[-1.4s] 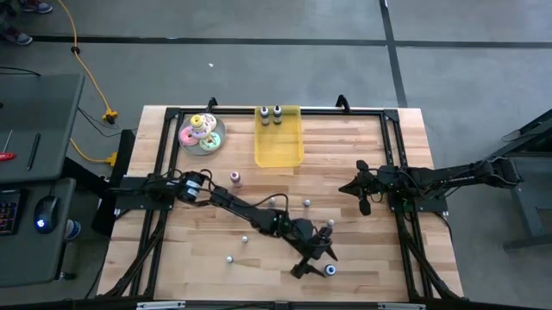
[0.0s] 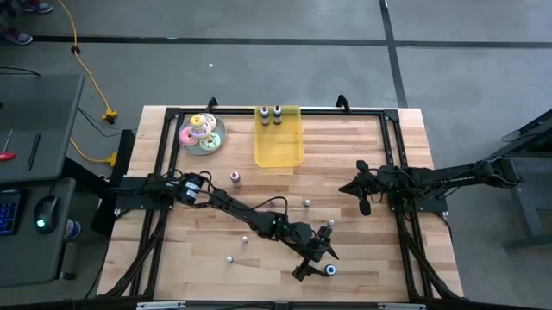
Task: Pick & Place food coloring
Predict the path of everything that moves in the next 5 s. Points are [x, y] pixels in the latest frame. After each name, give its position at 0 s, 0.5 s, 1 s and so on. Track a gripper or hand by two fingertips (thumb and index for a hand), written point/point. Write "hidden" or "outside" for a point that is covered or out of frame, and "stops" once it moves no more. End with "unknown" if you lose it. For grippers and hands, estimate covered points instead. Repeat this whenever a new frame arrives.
blue food coloring bottle: [329, 270] [329, 270] [329, 270] [329, 270] [329, 271] [329, 272] [330, 271] [334, 258] [335, 240] [324, 212] [307, 181]
left gripper: [329, 276]/[339, 259] [327, 278]/[336, 264] [327, 279]/[336, 266] [329, 280]/[337, 267] [331, 281]/[338, 268] [332, 281]/[338, 270] [333, 279]/[338, 270] [337, 265]/[342, 256] [340, 246]/[343, 236] [329, 219]/[330, 209] [312, 186]/[313, 176]

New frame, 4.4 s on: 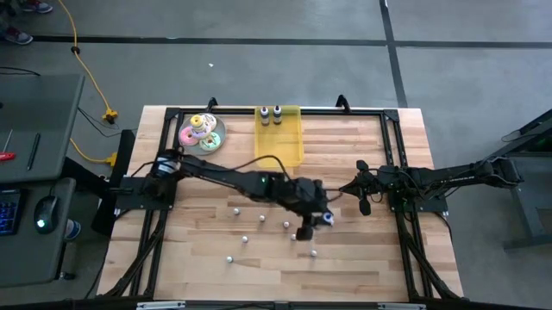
blue food coloring bottle: [327, 219] [310, 187] [295, 157] [289, 129] [292, 119] stops
left gripper: [332, 226]/[334, 215] [315, 192]/[316, 182] [300, 161]/[300, 151] [294, 132]/[292, 123] [298, 120]/[294, 112] [298, 119]/[293, 111] [297, 120]/[292, 112] [298, 119]/[293, 111] [300, 119]/[292, 109] [300, 119]/[290, 108] [301, 118]/[289, 106]
hand on the left: outside outside outside outside outside outside [283, 308]/[273, 303] [284, 308]/[274, 300] [288, 308]/[275, 298] [291, 308]/[274, 297] [294, 308]/[274, 296]

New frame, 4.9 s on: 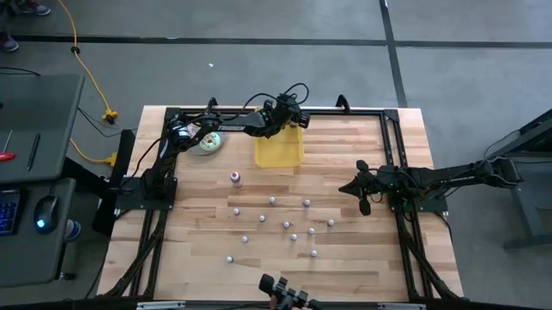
left gripper: [301, 119]/[289, 107] [301, 113]/[289, 101] [300, 107]/[288, 96] [291, 108]/[277, 102] [252, 133]/[235, 133] [247, 149]/[231, 149] [241, 165]/[227, 165] [238, 175]/[225, 175] [239, 175]/[228, 176] [239, 176]/[230, 176] [242, 172]/[234, 174]

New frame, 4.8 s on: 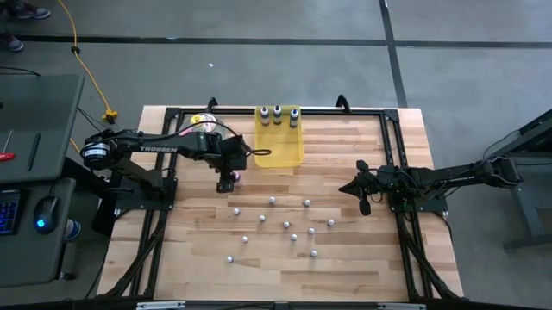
pink food coloring bottle: [236, 179] [242, 172] [247, 164] [255, 155] [271, 140] hidden hidden [287, 116] stops
left gripper: [240, 176]/[232, 177] [244, 167]/[237, 169] [249, 159]/[241, 162] [256, 149]/[249, 153] [275, 134]/[266, 137] [284, 125]/[275, 127] [289, 117]/[281, 119] [291, 112]/[283, 115] stops
hand on the left: outside outside outside outside outside outside [277, 307]/[262, 301] [276, 296]/[260, 289] [276, 292]/[260, 284] [276, 287]/[260, 279] [276, 283]/[260, 274]
hand on the right: outside outside outside outside outside outside [296, 303]/[294, 296] [291, 283]/[291, 277] [289, 279]/[289, 273] [287, 275]/[287, 269] [286, 272]/[286, 266]

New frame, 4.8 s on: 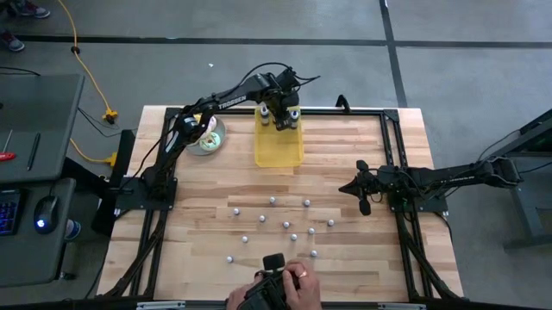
left gripper: [289, 113]/[281, 115] [290, 112]/[281, 114] [290, 112]/[281, 114] [290, 110]/[280, 112] [287, 105]/[276, 106] [277, 110]/[267, 108] [282, 152]/[271, 148] [300, 188]/[289, 184] [317, 201]/[306, 198] [324, 211]/[313, 209] [330, 218]/[318, 217]
hand on the right: [286, 272]/[286, 266] [285, 272]/[286, 266] [285, 271]/[285, 265] [280, 274]/[282, 268] [265, 291]/[269, 285] [257, 308]/[267, 307] outside outside outside outside outside

